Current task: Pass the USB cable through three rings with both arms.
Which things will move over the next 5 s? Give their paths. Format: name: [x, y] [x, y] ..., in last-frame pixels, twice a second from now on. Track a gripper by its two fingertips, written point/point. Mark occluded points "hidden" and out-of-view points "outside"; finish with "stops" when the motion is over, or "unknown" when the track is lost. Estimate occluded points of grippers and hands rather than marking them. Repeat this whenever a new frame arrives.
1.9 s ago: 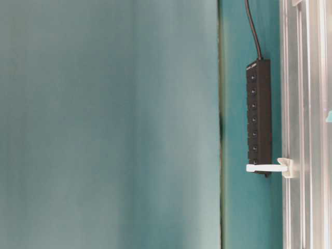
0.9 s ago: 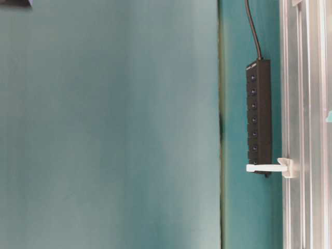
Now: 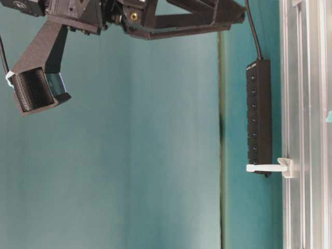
right gripper: [246, 10]/[243, 19] [270, 0]/[240, 19] [258, 20]/[256, 23] [265, 29]/[242, 47] [314, 29]/[272, 49] [331, 30]/[313, 49] [331, 32]/[331, 50] [331, 29]/[331, 48] [331, 28]/[331, 47] [331, 37]/[331, 49] [331, 51]/[331, 53]

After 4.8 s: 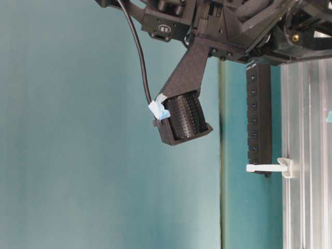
black USB cable: hidden hidden [312, 67] [267, 57] hidden hidden hidden [280, 2] [277, 9] [277, 10] [276, 13]
right gripper: [331, 50]/[331, 52] [331, 50]/[331, 52] [321, 40]/[320, 44] [275, 23]/[273, 26] outside outside outside outside outside outside outside
left gripper: outside outside outside outside outside outside outside outside outside [112, 221]/[105, 218] [158, 182]/[152, 179]

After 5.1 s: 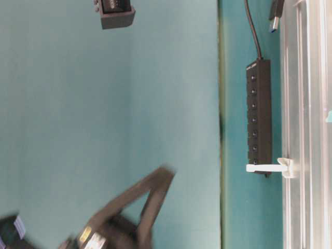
black USB cable: [276, 14] [273, 16] [273, 16] [274, 16] [272, 17] [272, 17] [272, 18] [274, 20] [271, 28] [246, 41] [232, 46]
right gripper: outside outside outside outside outside outside outside outside outside [244, 4]/[222, 15] [246, 16]/[226, 25]
left gripper: [171, 170]/[165, 168] [222, 82]/[217, 80] [255, 44]/[245, 48] [273, 19]/[259, 28] [288, 5]/[269, 17] [292, 6]/[272, 18] [289, 8]/[276, 15] [290, 13]/[284, 16] [283, 33]/[279, 34] [253, 57]/[249, 58] [238, 65]/[234, 66]

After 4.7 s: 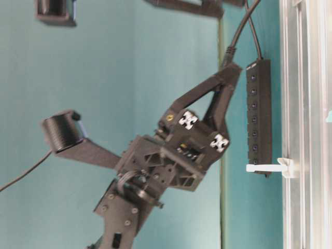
black USB cable: [233, 46] [232, 47] [230, 47] [230, 50] [233, 53] [236, 56] [241, 57] [256, 67] [269, 76] [275, 86] [275, 99]
right gripper: [244, 4]/[222, 15] [247, 23]/[229, 31] [251, 43]/[236, 48] [249, 53]/[243, 56] [250, 57]/[245, 60] [255, 57]/[251, 59] [259, 58]/[256, 61] [273, 77]/[270, 78] [285, 95]/[282, 96] [286, 121]/[283, 121] [285, 141]/[282, 142]
left gripper: [239, 65]/[234, 65] [237, 66]/[233, 66] [236, 67]/[231, 67] [239, 73]/[235, 74] [246, 79]/[239, 81] [257, 90]/[237, 97] [206, 190]/[192, 183] [201, 230]/[188, 219] [202, 237]/[189, 224] [202, 239]/[190, 227] [204, 240]/[192, 228]

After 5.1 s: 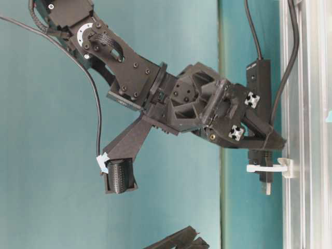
black USB cable: [275, 101] [275, 103] [275, 104] [275, 105] [275, 105] [275, 105] [276, 110] [277, 120] [281, 123] [286, 127] [289, 129]
right gripper: [285, 145]/[282, 145] [284, 149]/[281, 150] [283, 153]/[280, 153] [282, 155]/[279, 156] [281, 155]/[278, 156] [284, 149]/[273, 149] [297, 147]/[260, 146] [281, 153]/[252, 151] [267, 176]/[241, 173] [252, 199]/[230, 195] [242, 214]/[225, 210]
left gripper: [205, 240]/[193, 228] [240, 216]/[224, 208] [274, 191]/[254, 188] [282, 179]/[259, 177] [278, 178]/[264, 177] [274, 177]/[268, 176] [270, 188]/[265, 188] [258, 208]/[253, 207] [245, 212]/[240, 210] [232, 217]/[227, 214] [224, 220]/[218, 216]

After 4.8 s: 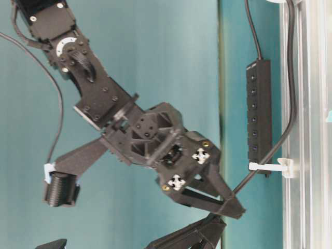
black USB cable: [288, 129] [289, 129] [288, 129] [285, 130] [285, 126] [287, 122] [287, 126] [293, 127] [290, 125] stops
right gripper: [243, 214]/[223, 209] [240, 213]/[230, 212] [243, 212]/[239, 213] [255, 209]/[252, 210] [276, 203]/[272, 204] [297, 196]/[294, 197] [302, 199]/[299, 200] [304, 227]/[301, 228] [303, 241]/[300, 241] [303, 248]/[299, 248] [304, 248]/[297, 248]

